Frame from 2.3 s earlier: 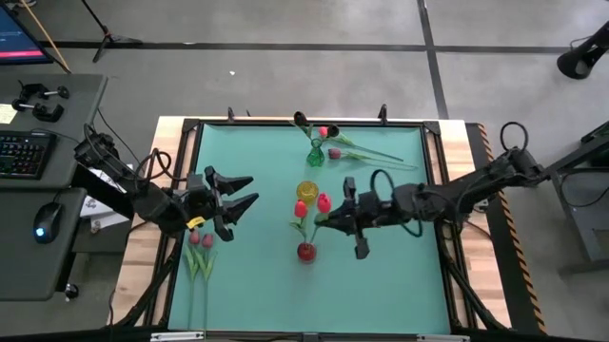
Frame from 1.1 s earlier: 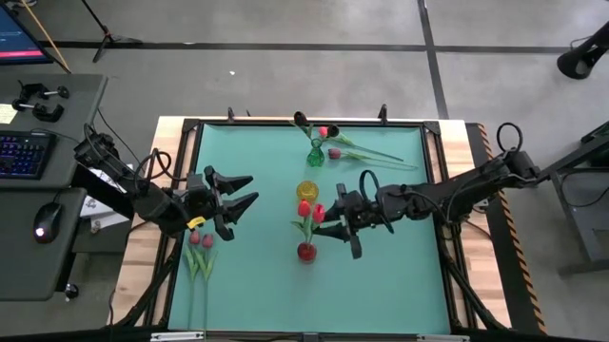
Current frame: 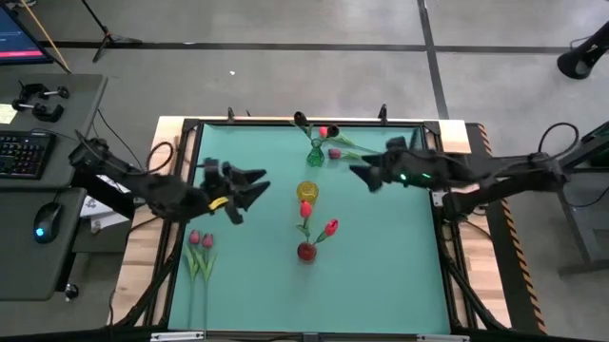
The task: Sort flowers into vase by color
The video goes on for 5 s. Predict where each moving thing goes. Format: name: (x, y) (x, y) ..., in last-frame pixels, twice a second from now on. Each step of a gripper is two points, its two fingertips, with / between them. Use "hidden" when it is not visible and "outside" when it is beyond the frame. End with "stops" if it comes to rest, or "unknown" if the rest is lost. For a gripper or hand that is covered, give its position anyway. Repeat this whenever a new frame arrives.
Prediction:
red tulip: (352, 144) (352, 144) (352, 144) (354, 138) (355, 130) (364, 113) (384, 119) (380, 191) (351, 239) (315, 243) (298, 242)
purple tulip: (363, 158) (363, 158) (363, 158) (361, 162) (360, 167) (358, 170) stops
robot's left gripper: (266, 171)/(270, 181) (279, 156)/(284, 162) (272, 133)/(280, 137) (270, 132)/(278, 140) (266, 125)/(275, 132) (247, 118)/(256, 128) (261, 132)/(266, 145) (282, 149)/(282, 161) (290, 170)/(290, 181) (279, 173)/(277, 185) (261, 161)/(256, 175)
robot's right gripper: (350, 166)/(361, 157) (355, 144)/(370, 141) (344, 138)/(356, 132) (340, 147)/(351, 138) (343, 146)/(350, 141) (356, 112)/(356, 112) (394, 117)/(395, 117) (362, 215)/(362, 215) (330, 265)/(330, 265) (292, 250)/(292, 250) (293, 243)/(293, 243)

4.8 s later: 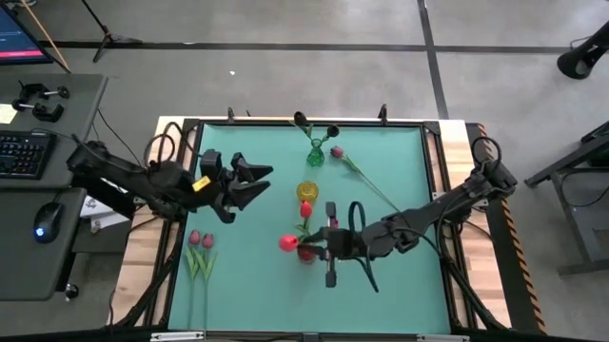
robot's left gripper: (273, 170)/(270, 182) (254, 157)/(249, 171) (257, 160)/(253, 174) (257, 160)/(253, 174) (257, 160)/(253, 174) (256, 160)/(253, 174) (257, 160)/(253, 174) (257, 162)/(253, 177) (244, 231)/(251, 238) (193, 278)/(207, 282) (198, 275)/(212, 278)
robot's right gripper: (293, 244)/(293, 244) (297, 240)/(297, 240) (297, 237)/(297, 237) (297, 237)/(297, 237) (296, 232)/(296, 232) (297, 238)/(297, 238) (297, 253)/(299, 231) (324, 235)/(324, 205) (347, 205)/(350, 177) stops

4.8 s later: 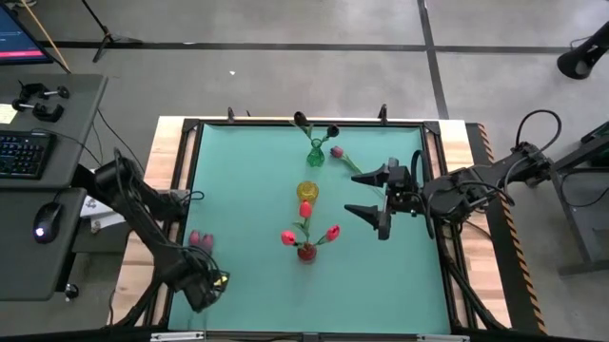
purple tulip: (207, 270) (208, 270) (229, 242) (208, 134) (290, 153) (316, 141) (301, 144) (300, 150) (293, 177) (291, 178) (288, 179)
robot's left gripper: (195, 277)/(209, 280) (204, 278)/(215, 280) (229, 247)/(229, 247) (219, 143)/(219, 143) (290, 158)/(290, 158) (318, 149)/(318, 149) (306, 153)/(306, 153) (303, 158)/(303, 158) (297, 165)/(301, 173) (271, 172)/(273, 186) (249, 158)/(244, 171)
robot's right gripper: (346, 205)/(352, 179) (346, 205)/(352, 179) (346, 206)/(352, 180) (346, 204)/(352, 180) (346, 192)/(355, 171) (346, 193)/(355, 173) (346, 195)/(355, 174) (346, 194)/(355, 174) (346, 194)/(355, 175) (346, 196)/(355, 175) (356, 200)/(373, 189)

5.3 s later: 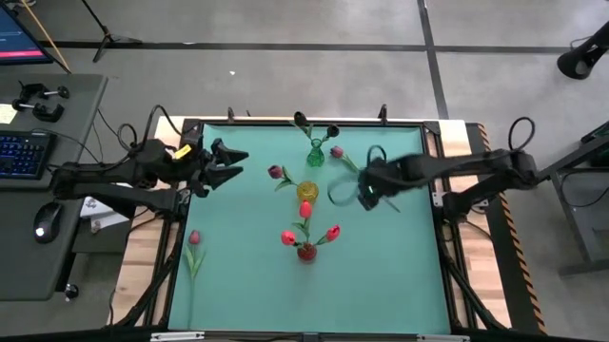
purple tulip: (358, 171) (358, 171) (358, 171) (374, 160) (354, 140) (308, 146) (306, 147) (303, 147) (301, 149) (302, 152) (303, 153)
black tulip: (326, 137) (320, 135) stops
robot's left gripper: (248, 156)/(243, 168) (245, 139)/(241, 146) (247, 136)/(243, 143) (233, 135)/(223, 145) (228, 135)/(219, 149) (233, 136)/(222, 146) stops
robot's right gripper: (369, 195)/(386, 183) (353, 175)/(364, 165) (352, 176)/(361, 167) (374, 162)/(375, 162) (356, 147)/(356, 147) (310, 152)/(310, 152) (301, 157)/(301, 157) (306, 151)/(306, 151) (300, 155)/(300, 155) (306, 161)/(306, 158) (322, 175)/(324, 156)

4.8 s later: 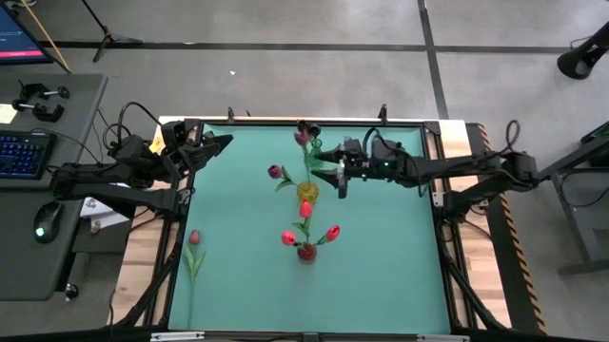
purple tulip: (193, 268) (193, 268) (193, 268) (193, 268) (205, 269) (228, 193) (266, 162) (284, 158) (297, 157) (309, 155) (311, 166)
robot's left gripper: (233, 138)/(222, 145) (238, 144)/(226, 152) (236, 249)/(244, 254) (186, 272)/(204, 275) (195, 271)/(206, 273) (243, 204)/(244, 204) (264, 153)/(264, 153) (309, 155)/(309, 155) (309, 157)/(309, 157) (310, 157)/(310, 157) (312, 160)/(316, 165)
robot's right gripper: (311, 170)/(313, 157) (343, 166)/(345, 147) (349, 171)/(351, 155) (345, 176)/(348, 160) stops

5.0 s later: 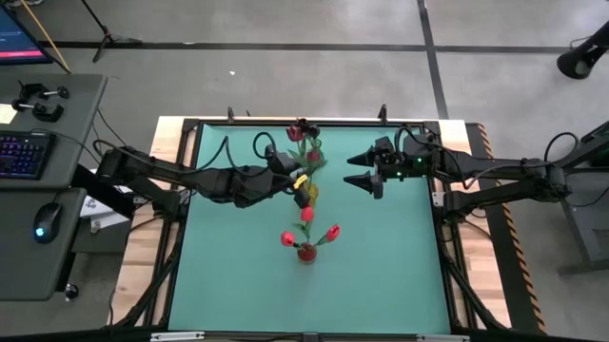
purple tulip: (299, 152) (299, 152) (291, 156) (287, 158) stops
purple tulip: (311, 166) (311, 181) (308, 188) (305, 193) stops
robot's left gripper: (312, 160)/(316, 165) (300, 163)/(308, 176) (268, 142)/(275, 156) (291, 144)/(297, 160) (282, 134)/(283, 152) (280, 127)/(279, 145) (281, 127)/(280, 144) (281, 126)/(280, 144) (281, 126)/(280, 144) (253, 119)/(250, 137) (217, 94)/(217, 112)
robot's right gripper: (344, 179)/(347, 163) (344, 179)/(347, 163) (344, 179)/(347, 163) (344, 178)/(347, 162) (340, 162)/(339, 145) (300, 167)/(298, 148) (276, 182)/(275, 161) (274, 180)/(275, 163) (275, 176)/(275, 174) (274, 172)/(274, 172) (276, 171)/(276, 171)

